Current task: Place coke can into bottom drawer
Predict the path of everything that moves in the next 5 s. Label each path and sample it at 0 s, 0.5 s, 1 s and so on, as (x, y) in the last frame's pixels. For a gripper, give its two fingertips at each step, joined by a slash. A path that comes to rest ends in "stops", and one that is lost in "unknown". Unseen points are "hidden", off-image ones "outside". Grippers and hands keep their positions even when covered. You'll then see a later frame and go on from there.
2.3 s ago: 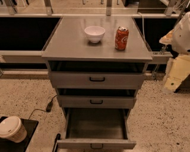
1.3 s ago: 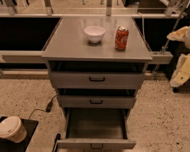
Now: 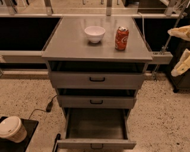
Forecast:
robot gripper with yellow fingers: (169, 32)/(173, 74) (158, 30)/(159, 63) (149, 29)/(148, 54) (142, 29)/(139, 49) (131, 28)/(129, 44) (128, 24)/(122, 38) (125, 23)/(118, 38) (122, 24)/(116, 40) (120, 26)/(113, 43) (118, 26)/(112, 41) (115, 28)/(112, 38)

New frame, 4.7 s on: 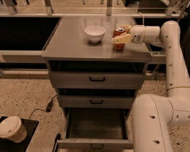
red coke can: (119, 38) (118, 39) (118, 39) (121, 40) (129, 42) (155, 39) (175, 35) (173, 35) (178, 47) (186, 65) (189, 82)
robot gripper with yellow fingers: (117, 26)/(112, 41) (115, 28)/(112, 38) (114, 28)/(111, 37) (117, 29)/(114, 38) (123, 31)/(122, 41) (147, 28)/(147, 39) (165, 23)/(166, 36) (164, 23)/(164, 36) outside outside outside

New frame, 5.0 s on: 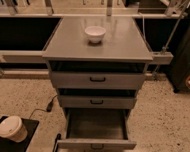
red coke can: (189, 82) (188, 83) (183, 94) (158, 113) (131, 131) (128, 128) (125, 126) (113, 117) (108, 115) (106, 120) (102, 123)
robot gripper with yellow fingers: outside (188, 67)/(186, 85) (177, 81)/(175, 98) (151, 104)/(149, 119) (125, 122)/(123, 135) (122, 120)/(121, 132) (120, 117)/(118, 128) (108, 109)/(106, 119) (104, 107)/(102, 116) (103, 112)/(100, 121) (99, 116)/(96, 124)

